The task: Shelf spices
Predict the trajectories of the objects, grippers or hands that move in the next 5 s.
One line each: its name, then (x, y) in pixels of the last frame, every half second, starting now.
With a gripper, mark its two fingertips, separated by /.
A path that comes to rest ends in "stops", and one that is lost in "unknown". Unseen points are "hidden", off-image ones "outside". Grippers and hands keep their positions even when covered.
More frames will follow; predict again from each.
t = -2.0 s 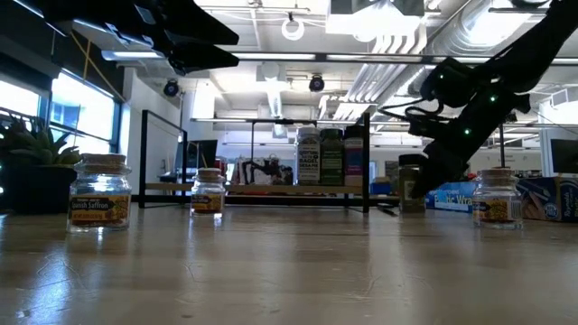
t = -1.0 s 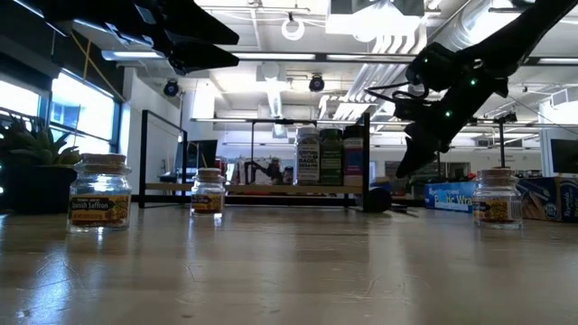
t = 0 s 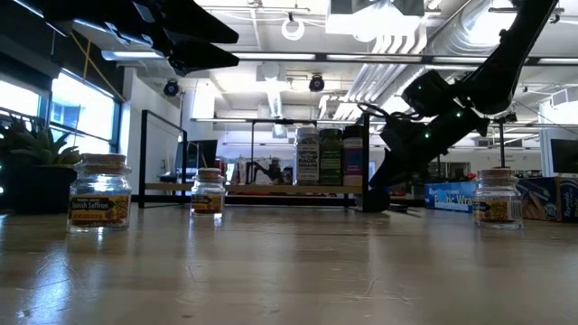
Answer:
robot's right gripper: (370, 187)/(371, 188) (398, 173)/(400, 174) (397, 152)/(399, 156) (368, 101)/(368, 101) (345, 115)/(345, 115) (344, 130)/(344, 130) (341, 130)/(341, 130) (334, 104)/(334, 104) (404, 98)/(404, 98) (380, 145)/(380, 145) (370, 140)/(370, 140)

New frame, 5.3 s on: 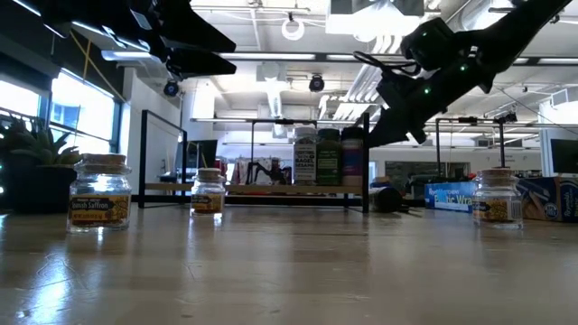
yellow spice bottle with black cap: (384, 200) (383, 200) (381, 200) (382, 200) (383, 200) (382, 200) (388, 200) (385, 201) (375, 202) (356, 203) (355, 203)
robot's left gripper: (237, 68)/(236, 49) (237, 68)/(236, 49) (237, 68)/(236, 49) (237, 69)/(236, 50) (237, 69)/(236, 51) (236, 70)/(236, 52) (236, 70)/(236, 52) (236, 70)/(236, 52) (236, 70)/(237, 51) (241, 77)/(233, 51) (292, 150)/(281, 139)
robot's right gripper: (363, 146)/(363, 146) (363, 149)/(363, 149) (358, 146)/(358, 146) (362, 150)/(362, 150) (371, 146)/(371, 146) (388, 160)/(390, 160) (377, 186)/(385, 183) (393, 191)/(400, 191) (392, 179)/(399, 186) (361, 121)/(363, 126) (424, 191)/(426, 191)

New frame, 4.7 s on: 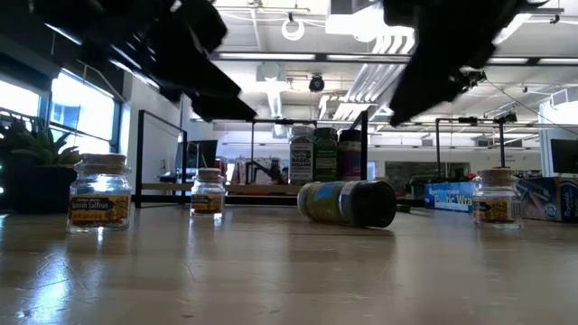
yellow spice bottle with black cap: (347, 203) (361, 203) (362, 202) (368, 173) (344, 116) (330, 92) (328, 92) (324, 90) (307, 73) (301, 36) (299, 21)
glass saffron jar with cork lid: (497, 199) (487, 199) (469, 198) (462, 198) stops
robot's left gripper: (253, 112)/(237, 90) (306, 178)/(297, 172) (324, 201)/(321, 200) (289, 168)/(282, 170) (225, 144)/(225, 143) (263, 90)/(273, 87) (315, 109)/(325, 111) (326, 108)/(332, 108) (313, 103)/(320, 98) (311, 60)/(316, 49) (311, 48)/(315, 36)
robot's right gripper: (388, 109)/(388, 123) (405, 234)/(417, 223) (374, 218)/(393, 209) (381, 202)/(394, 194) (384, 84)/(385, 85) (358, 78)/(354, 84) (350, 79)/(347, 86) (345, 74)/(341, 83) (362, 28)/(359, 37) outside outside

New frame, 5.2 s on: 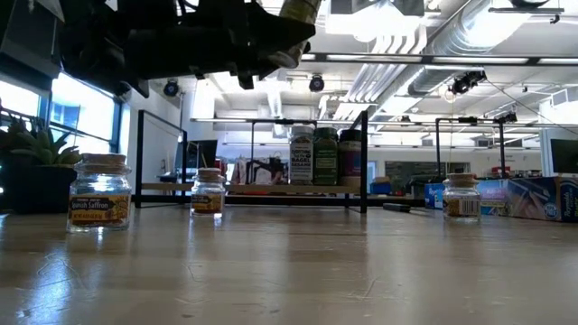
yellow spice bottle with black cap: (298, 18) (297, 21) (345, 61) (345, 121) (345, 136) (344, 140) (344, 144) (345, 148) (346, 153) (347, 157) (347, 157)
robot's left gripper: (310, 45)/(315, 33) (310, 47)/(315, 35) (291, 104)/(307, 100) (286, 113)/(302, 111) (289, 112)/(303, 109) (289, 112)/(303, 108) stops
robot's right gripper: outside/(303, 6) outside/(298, 14) (349, 45)/(350, 55) (342, 107)/(343, 111) (342, 124)/(344, 126) (341, 126)/(344, 127) (338, 128)/(341, 128) (339, 129)/(343, 129) (342, 129)/(346, 129) (341, 129)/(345, 129) (345, 117)/(349, 117)

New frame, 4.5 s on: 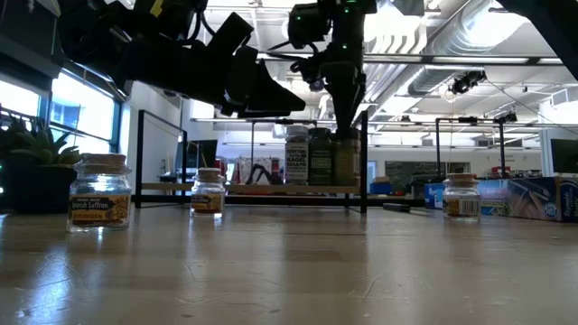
robot's left gripper: (291, 112)/(304, 107) (292, 110)/(305, 104) (269, 92)/(285, 81) (263, 92)/(279, 83) (263, 94)/(278, 85) (261, 96)/(277, 87) (248, 131)/(263, 126) (249, 137)/(260, 133) stops
robot's right gripper: (341, 129)/(345, 129) (345, 117)/(349, 117) (314, 114)/(316, 115) (319, 130)/(320, 130) (325, 132)/(325, 132) (319, 119)/(319, 119) (363, 58)/(363, 58) (396, 113)/(396, 113) (369, 150)/(369, 150) (364, 149)/(364, 149) (358, 151)/(358, 151)

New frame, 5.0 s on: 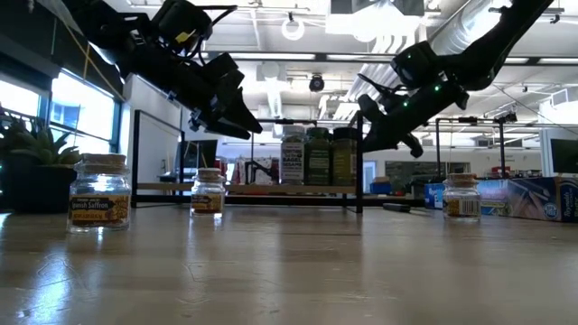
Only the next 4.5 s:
robot's right gripper: (358, 151)/(358, 151) (361, 157)/(361, 157) (360, 158)/(360, 158) (351, 151)/(351, 151) (356, 147)/(356, 147) (347, 153)/(347, 153) (344, 151)/(344, 151) (376, 141)/(376, 141) (356, 156)/(356, 156) (354, 157)/(354, 157)

